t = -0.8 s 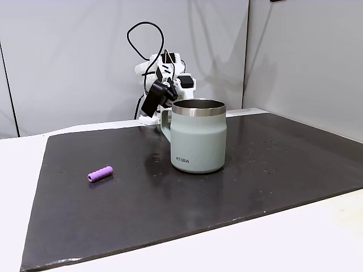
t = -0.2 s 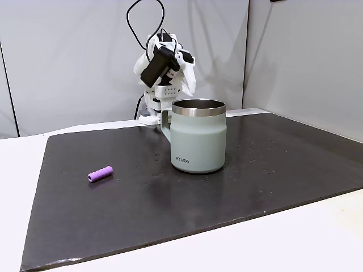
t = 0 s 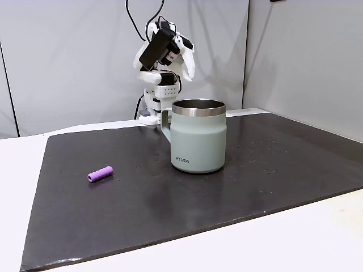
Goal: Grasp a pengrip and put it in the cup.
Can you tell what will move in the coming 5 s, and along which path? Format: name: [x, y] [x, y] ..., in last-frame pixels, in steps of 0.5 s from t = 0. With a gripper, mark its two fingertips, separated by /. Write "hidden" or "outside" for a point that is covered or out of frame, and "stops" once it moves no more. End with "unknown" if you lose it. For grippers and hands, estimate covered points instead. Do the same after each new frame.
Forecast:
purple pen grip: [100, 174] [100, 174] [100, 174] [100, 174] [100, 174] [100, 174] [100, 174] [100, 174] [100, 174] [106, 153] [120, 118]
white robot gripper: [188, 81]/[192, 78] [172, 75]/[176, 73] [150, 77]/[159, 76] [125, 97]/[139, 95] [103, 121]/[116, 119] [85, 141]/[98, 140] [90, 160]/[105, 160] [93, 173]/[109, 175] [92, 176]/[101, 178] [99, 155]/[103, 156] [113, 118]/[116, 119]

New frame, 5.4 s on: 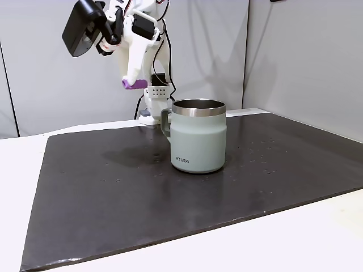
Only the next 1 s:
white robot gripper: [126, 83]/[130, 85] [152, 87]/[163, 82] [177, 90]/[195, 80]

